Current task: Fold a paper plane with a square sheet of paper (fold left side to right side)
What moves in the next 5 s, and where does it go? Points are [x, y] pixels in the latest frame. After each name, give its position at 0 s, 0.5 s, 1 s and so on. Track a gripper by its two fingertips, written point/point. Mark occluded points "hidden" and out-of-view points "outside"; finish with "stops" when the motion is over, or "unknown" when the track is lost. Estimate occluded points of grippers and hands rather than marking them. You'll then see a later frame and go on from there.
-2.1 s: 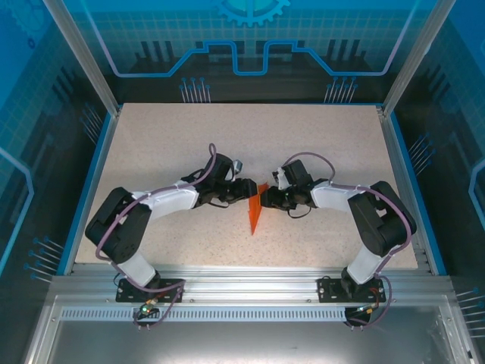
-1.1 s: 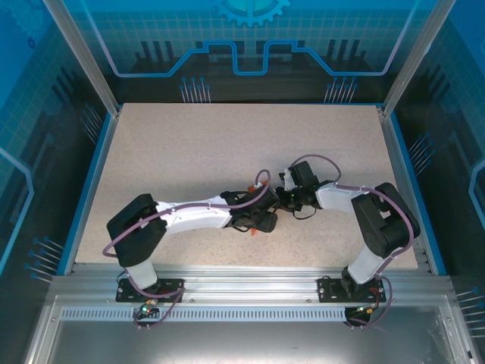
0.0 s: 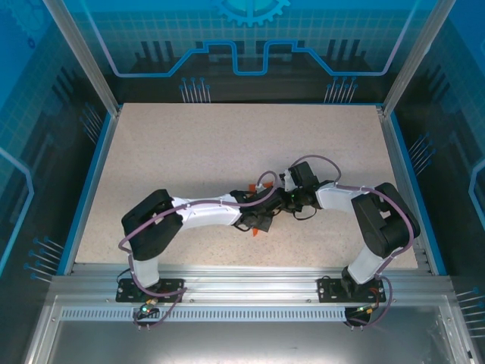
robot's left gripper: [260, 219]/[260, 220] [255, 217]/[256, 217] [259, 211]/[260, 211] [257, 212]/[258, 212] [258, 213]/[258, 213] [255, 212]/[259, 210] [246, 203]/[252, 199] [251, 195]/[255, 193] stops
robot's right gripper: [267, 204]/[275, 206] [271, 201]/[279, 204] [263, 197]/[271, 201] [258, 196]/[264, 199] stops

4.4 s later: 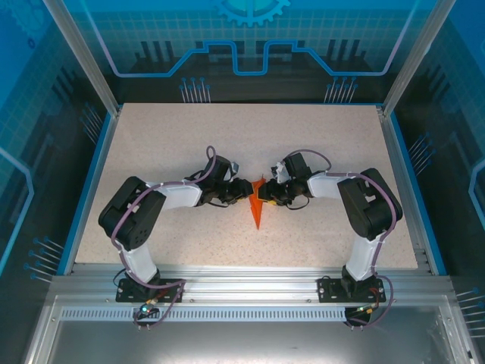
robot's right gripper: [258, 198]/[264, 200] [258, 198]/[264, 201] [258, 198]/[264, 201] [258, 198]/[264, 201] [254, 207]/[259, 209] [248, 212]/[253, 215] [247, 215]/[253, 217] [247, 214]/[252, 216] [253, 212]/[265, 211] [253, 221]/[263, 218] [258, 223]/[265, 220]

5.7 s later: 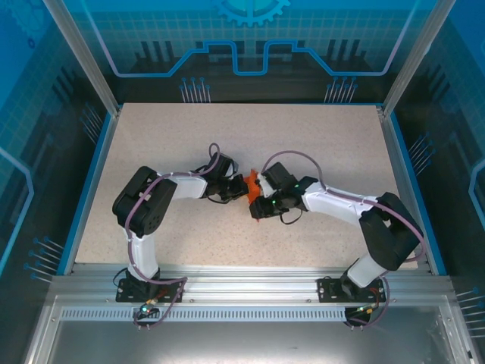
robot's right gripper: [253, 214]/[261, 212] [248, 210]/[254, 211] [246, 211]/[252, 212] [247, 213]/[253, 214] [249, 215]/[255, 216] [249, 215]/[256, 215] [256, 207]/[262, 209] [253, 184]/[256, 185] stops

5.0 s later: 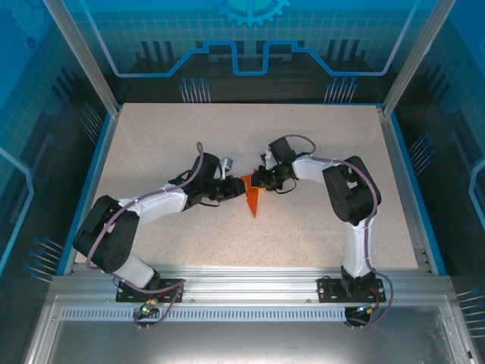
robot's left gripper: [241, 191]/[246, 190] [257, 207]/[261, 207] [253, 212]/[257, 211] stops
robot's right gripper: [252, 186]/[256, 187] [252, 186]/[256, 187] [252, 186]/[256, 188] [254, 185]/[257, 186] [255, 193]/[257, 193] [251, 192]/[253, 193] [250, 190]/[252, 191] [251, 183]/[253, 184] [255, 167]/[257, 167] [262, 158]/[264, 159] [251, 186]/[253, 186]

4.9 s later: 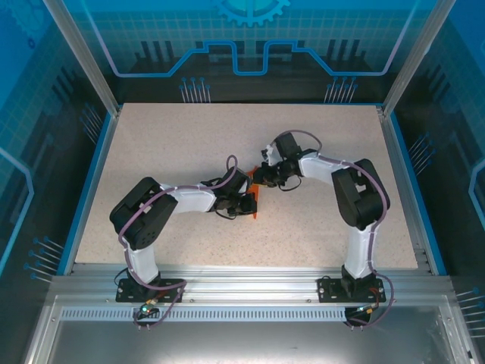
robot's left gripper: [254, 211]/[254, 211] [249, 212]/[250, 212] [252, 204]/[254, 204] [258, 203]/[259, 203] [256, 203]/[258, 203] [256, 209]/[258, 209] [256, 214]/[257, 215] [258, 229]/[258, 229] [258, 210]/[259, 211] [263, 207]/[264, 207] [257, 215]/[258, 216]

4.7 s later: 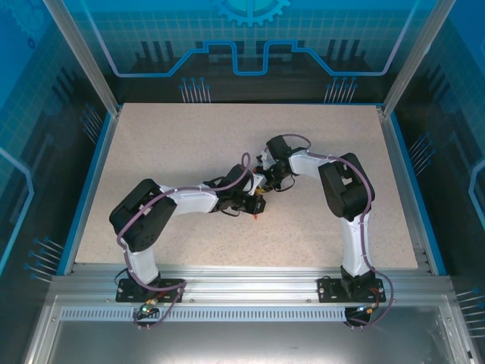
orange folded paper plane: [252, 189] [252, 189] [252, 189] [252, 190] [252, 190] [252, 191] [251, 191] [251, 191] [261, 194] [269, 197] [269, 197]
robot's left gripper: [263, 208]/[264, 208] [257, 215]/[258, 216] [257, 218]/[258, 218] [256, 224]/[257, 224] [248, 220]/[251, 221] [208, 190]/[220, 190] [202, 192]/[214, 190] [200, 192]/[213, 191] [199, 192]/[211, 191] [197, 191]/[210, 190] [191, 191]/[217, 189]
robot's right gripper: [250, 189]/[253, 190] [250, 189]/[253, 190] [250, 190]/[253, 191] [250, 191]/[253, 192] [249, 183]/[255, 184] [248, 183]/[263, 180] [248, 196]/[259, 191] [256, 190]/[256, 190] [268, 199]/[270, 199] [277, 195]/[288, 193] [266, 205]/[279, 203]

